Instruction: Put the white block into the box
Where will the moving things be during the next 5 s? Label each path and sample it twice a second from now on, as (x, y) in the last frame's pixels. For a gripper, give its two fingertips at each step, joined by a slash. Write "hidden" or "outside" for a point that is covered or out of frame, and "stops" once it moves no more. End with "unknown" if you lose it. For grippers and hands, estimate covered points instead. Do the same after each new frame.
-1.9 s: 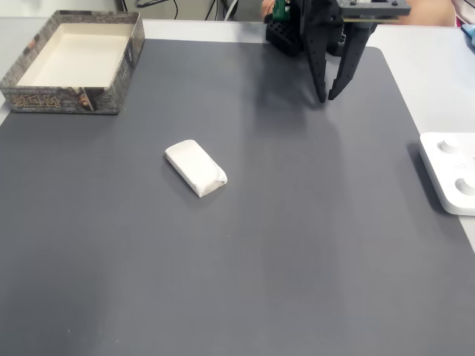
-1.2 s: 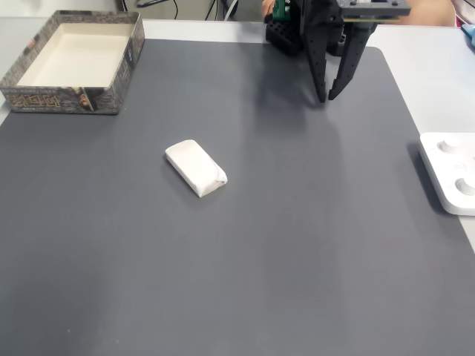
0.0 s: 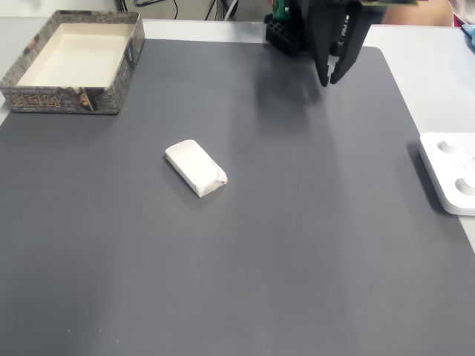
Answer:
black robot gripper: (324, 86)/(332, 83) (315, 65)/(324, 63) (282, 42)/(292, 40) (249, 31)/(259, 29) (216, 20)/(226, 19) (208, 27)/(218, 25) (186, 46)/(197, 45) (164, 57)/(175, 56) (162, 62)/(173, 61) (165, 73)/(175, 73) (169, 89)/(178, 88)

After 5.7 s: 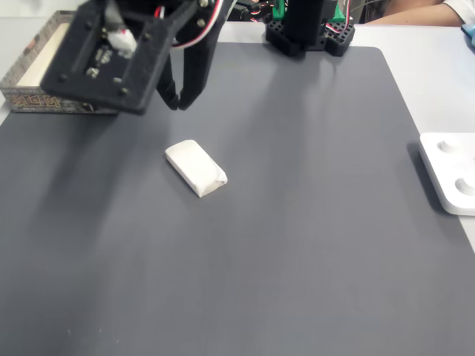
black robot gripper: (174, 110)/(183, 110) (184, 118)/(193, 118) (190, 124)/(199, 124) (191, 129)/(200, 129) (187, 138)/(196, 138) (184, 145)/(193, 145) (183, 150)/(192, 148) (183, 155)/(192, 152) (184, 158)/(193, 154) (185, 158)/(193, 153) (184, 155)/(202, 145)

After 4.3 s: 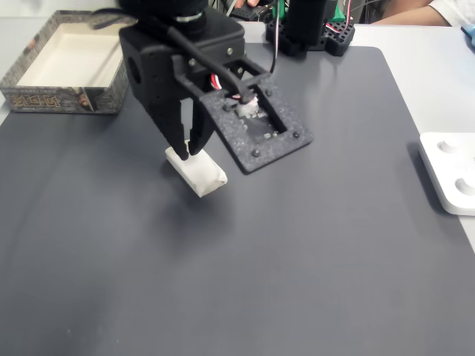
black robot gripper: (184, 159)/(192, 155) (186, 156)/(195, 150) (182, 154)/(212, 139) (175, 159)/(216, 139) (174, 162)/(222, 140) (177, 166)/(228, 142) (173, 173)/(224, 147) (167, 180)/(219, 154) (164, 187)/(217, 160) (164, 189)/(214, 163) (168, 186)/(205, 166)

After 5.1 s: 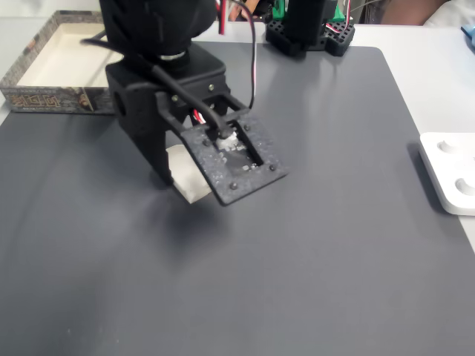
white block: (189, 173) (189, 171) (189, 170) (192, 147) (199, 111) (170, 34) (141, 1) (110, 11) (81, 35) (75, 48) (76, 58)
black robot gripper: (169, 185)/(203, 166) (172, 180)/(203, 164) (173, 179)/(203, 163) (175, 156)/(207, 142) (178, 118)/(215, 106) (151, 39)/(191, 32) outside (88, 11)/(121, 14) (65, 34)/(98, 38) (60, 48)/(93, 52) (61, 59)/(93, 62)

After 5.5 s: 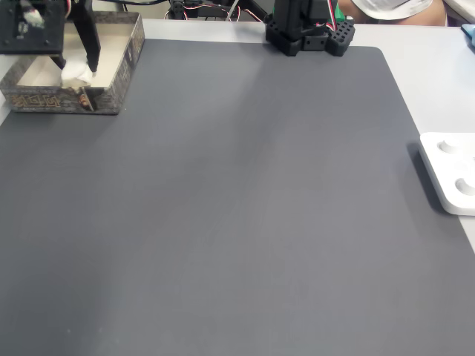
black robot gripper: (62, 69)/(94, 72) (60, 65)/(95, 68) (52, 51)/(96, 55) (56, 28)/(105, 33) (104, 9)/(143, 14) (190, 20)/(208, 20) (275, 67)/(285, 65) (318, 93)/(326, 90) (327, 100)/(334, 97) stops

